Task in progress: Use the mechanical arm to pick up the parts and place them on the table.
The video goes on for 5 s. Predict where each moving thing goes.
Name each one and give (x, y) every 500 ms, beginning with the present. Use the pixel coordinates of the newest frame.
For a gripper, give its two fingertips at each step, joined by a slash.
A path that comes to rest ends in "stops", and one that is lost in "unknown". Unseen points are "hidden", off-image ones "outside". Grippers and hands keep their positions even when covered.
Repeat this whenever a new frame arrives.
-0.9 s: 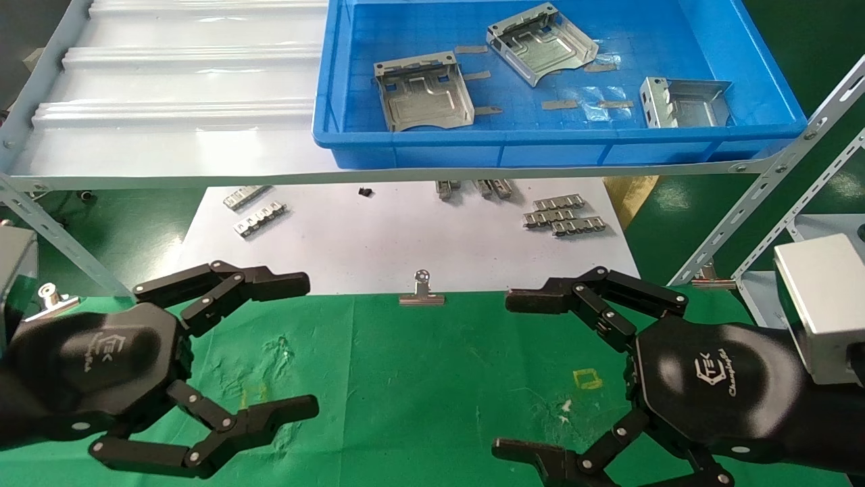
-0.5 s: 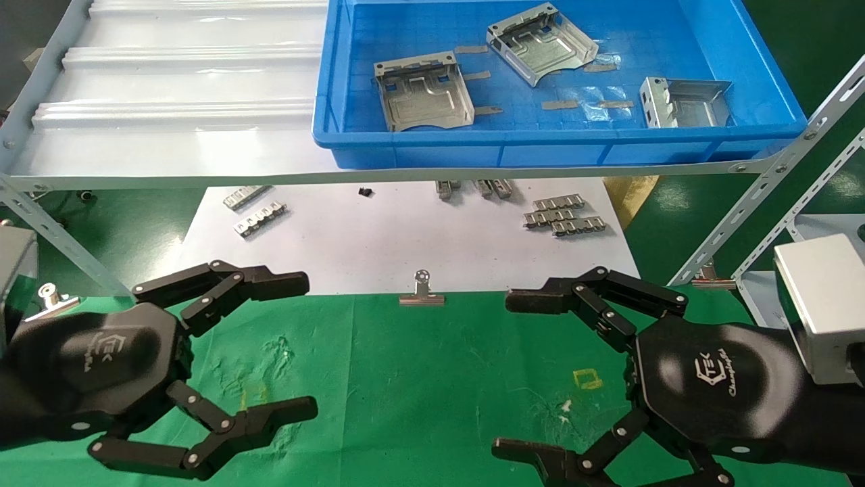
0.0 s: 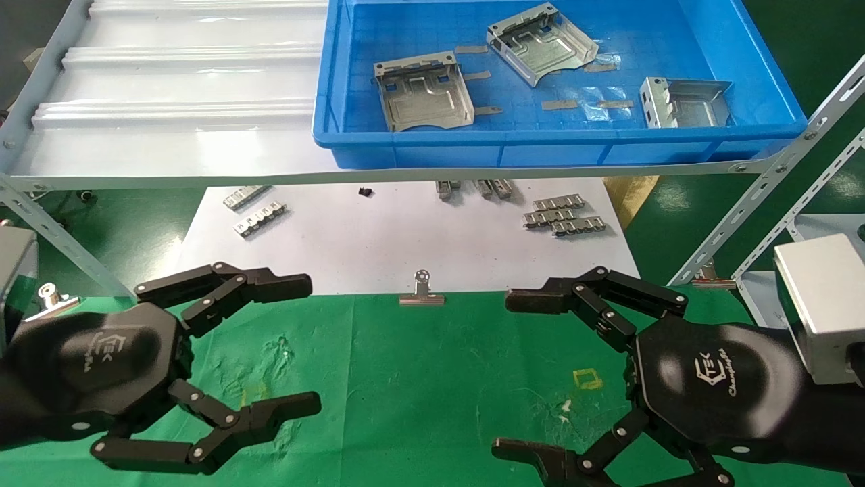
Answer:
square metal bracket: (542, 43) (542, 43) (542, 43) (542, 43) (542, 43) (542, 43) (541, 43) (538, 44) (534, 45) (499, 20) (478, 39)
left gripper: (309, 285)/(319, 402) (319, 296)/(327, 384) (327, 308)/(333, 364) (331, 325)/(334, 343) (331, 328)/(333, 341) (331, 329)/(333, 340) (331, 329)/(333, 340) (331, 329)/(333, 340) (331, 329)/(333, 340) (331, 325)/(334, 343) (330, 318)/(335, 351)
right gripper: (507, 300)/(493, 448) (507, 300)/(493, 448) (507, 300)/(493, 448) (511, 267)/(492, 401) (529, 99)/(487, 168) (530, 27)/(484, 60) (516, 35)/(484, 55) (510, 46)/(491, 59) (504, 58)/(499, 64) (486, 30)/(483, 37) (481, 56)/(480, 64)

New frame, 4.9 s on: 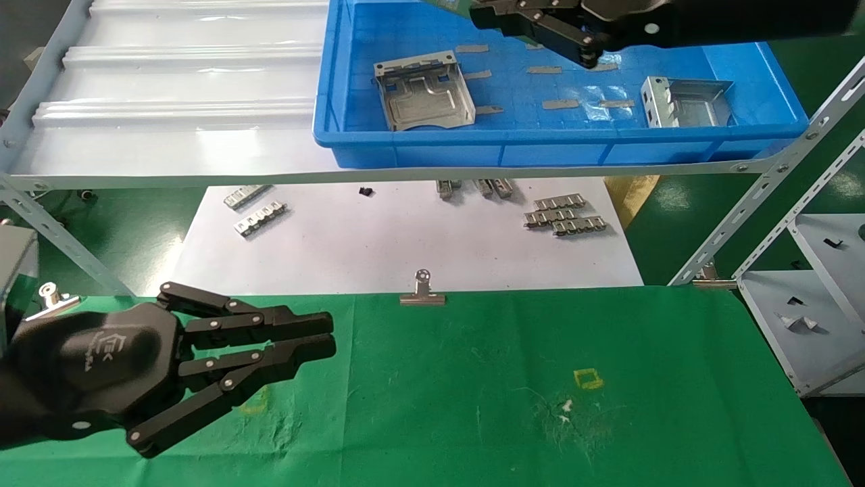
square metal bracket: (470, 0) (510, 193) (562, 332) (588, 373) (595, 371) stops
left gripper: (331, 322)/(335, 345) (324, 302)/(333, 375) (311, 287)/(320, 400) (305, 282)/(313, 409) stops
right gripper: (472, 8)/(470, 16) (516, 248)/(516, 256) (575, 373)/(575, 381) (598, 409)/(598, 416) (605, 399)/(605, 406) (590, 366)/(595, 394) (572, 338)/(578, 397) (540, 323)/(545, 407) (500, 322)/(499, 420) (484, 315)/(476, 426) (493, 306)/(481, 437)

